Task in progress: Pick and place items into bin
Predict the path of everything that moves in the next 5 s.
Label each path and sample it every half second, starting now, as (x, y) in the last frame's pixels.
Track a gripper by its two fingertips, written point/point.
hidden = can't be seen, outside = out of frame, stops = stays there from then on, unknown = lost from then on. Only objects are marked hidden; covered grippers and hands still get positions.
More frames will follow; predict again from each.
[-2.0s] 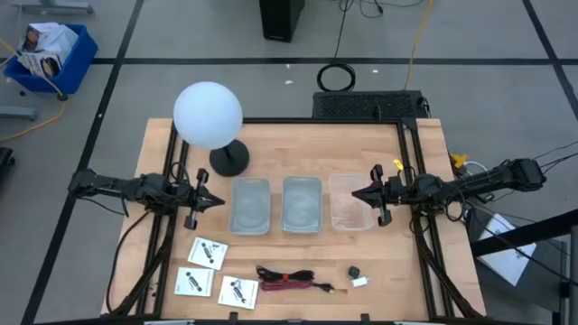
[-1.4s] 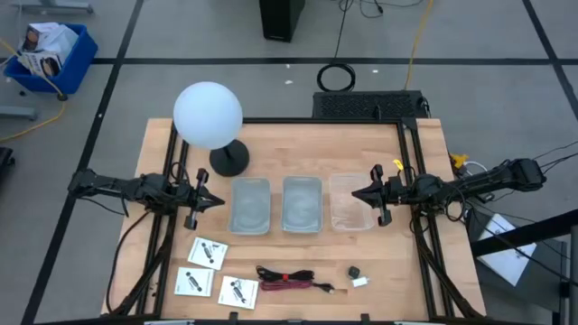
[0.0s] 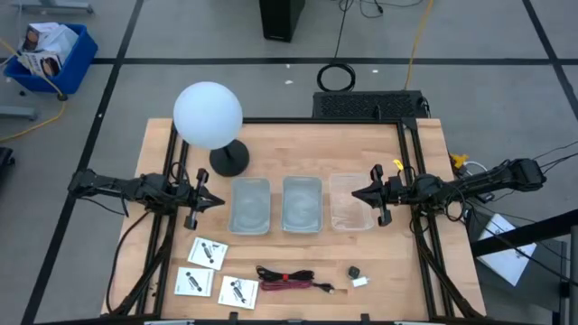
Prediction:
robot's left gripper: (225, 202)/(225, 203) (225, 201)/(225, 203) (225, 202)/(225, 203) (225, 201)/(225, 203) (225, 200)/(224, 202) (224, 199)/(223, 200) (225, 190)/(224, 191) stops
robot's right gripper: (352, 196)/(352, 196) (352, 196)/(352, 196) (352, 196)/(352, 196) (352, 196)/(352, 196) (354, 194)/(354, 194) (354, 227)/(353, 223) (365, 272)/(359, 258) (368, 289)/(363, 275) (368, 292)/(364, 278) (362, 288)/(359, 275) (360, 291)/(357, 278)

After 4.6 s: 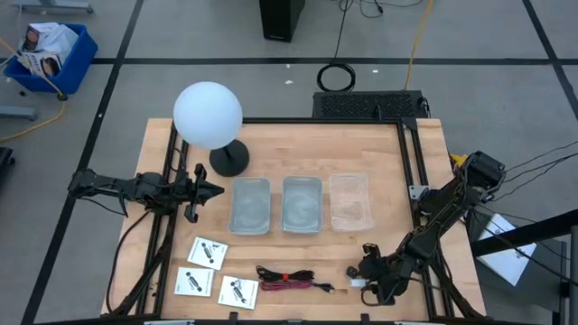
white USB charger: (359, 282) (359, 282) (358, 282) (358, 283) (351, 263) (345, 214) (348, 198) (350, 200) (344, 204) stops
robot's right gripper: (361, 290)/(358, 277) (360, 291)/(357, 277) (359, 287)/(357, 274) (362, 286)/(360, 280) (350, 277)/(347, 270) (347, 204)/(348, 198) (351, 200)/(352, 195) (350, 204)/(351, 198) (347, 209)/(347, 202) (348, 204)/(348, 195) (349, 212)/(348, 201)

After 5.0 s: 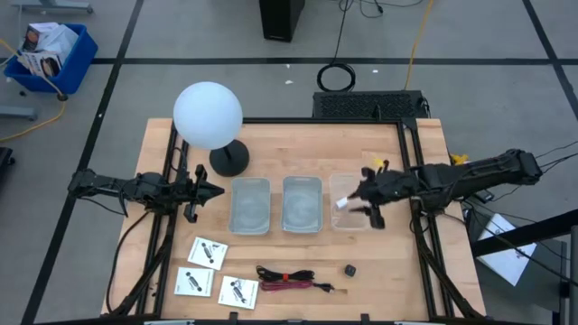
black cube charger: (350, 270) (350, 270) (350, 270) (350, 270) (350, 270) (350, 270) (350, 270) (350, 270) (350, 271) (351, 262) (353, 240)
robot's right gripper: (349, 212)/(348, 201) (354, 262)/(348, 251) (352, 280)/(342, 262) (353, 281)/(343, 264) (351, 277)/(342, 260) (351, 278)/(342, 263) (351, 279)/(343, 265) (352, 276)/(345, 263) (350, 278)/(344, 266) (350, 281)/(344, 271) (343, 266)/(338, 254)

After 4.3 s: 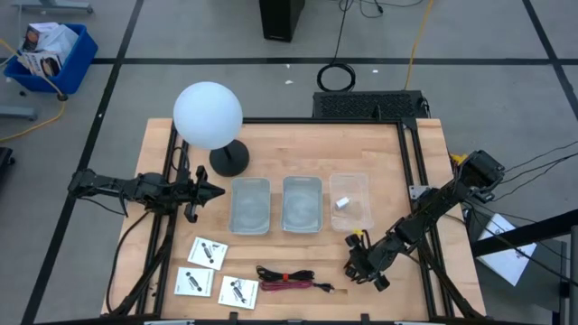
black cube charger: (350, 271) (352, 249) (354, 227) (356, 205) stops
robot's left gripper: (225, 191)/(225, 192) (225, 191)/(225, 192) (225, 191)/(225, 192) (225, 191)/(225, 192) (225, 191)/(225, 192) (225, 191)/(225, 192) (225, 191)/(225, 192) (226, 185)/(226, 186) (224, 174)/(224, 175) (225, 180)/(225, 181) (232, 207)/(232, 209)
robot's right gripper: (352, 279)/(346, 270) (347, 282)/(340, 272) (344, 226)/(344, 215) (352, 208)/(354, 198) (353, 208)/(355, 200) (353, 211)/(355, 201) (346, 208)/(348, 195) (345, 197)/(344, 188) (346, 204)/(345, 203) (351, 192)/(351, 192) (350, 196)/(350, 196)

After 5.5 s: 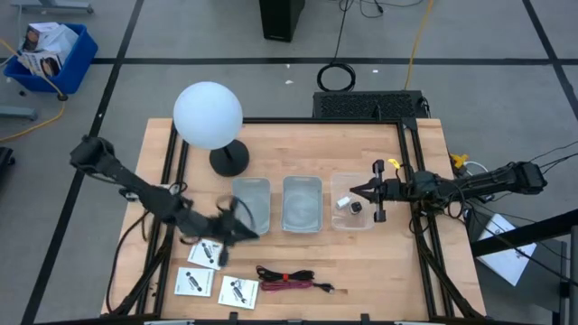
black cable bundle with red tie: (285, 275) (285, 275) (285, 275) (286, 274) (287, 272) (288, 272) (290, 217) (299, 211) stops
robot's left gripper: (260, 240)/(260, 240) (286, 268)/(286, 270) (281, 268)/(280, 283) (285, 266)/(283, 281) (285, 271)/(284, 276) (287, 270)/(287, 273) (293, 213)/(293, 216) (299, 207)/(297, 209) (300, 203)/(298, 204) stops

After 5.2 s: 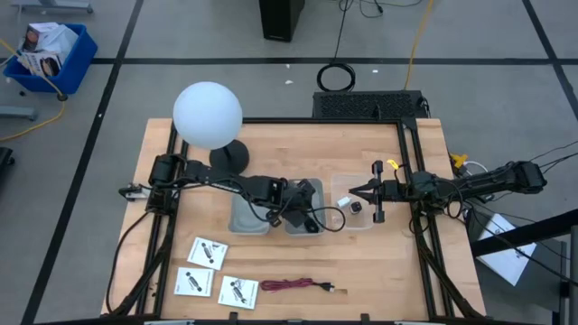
maroon cable bundle: (286, 284) (286, 284) (286, 284) (286, 284) (286, 284) (287, 283) (284, 279) (280, 263) (285, 215) (291, 203) (296, 204)
robot's left gripper: (304, 202)/(298, 208) (306, 201)/(301, 209) (293, 256)/(292, 260) (289, 275)/(289, 276) (289, 270)/(289, 286) (286, 272)/(285, 290) (285, 280)/(285, 283) (281, 263)/(281, 264) (288, 212)/(287, 213) (291, 197)/(290, 198) (298, 199)/(294, 201)

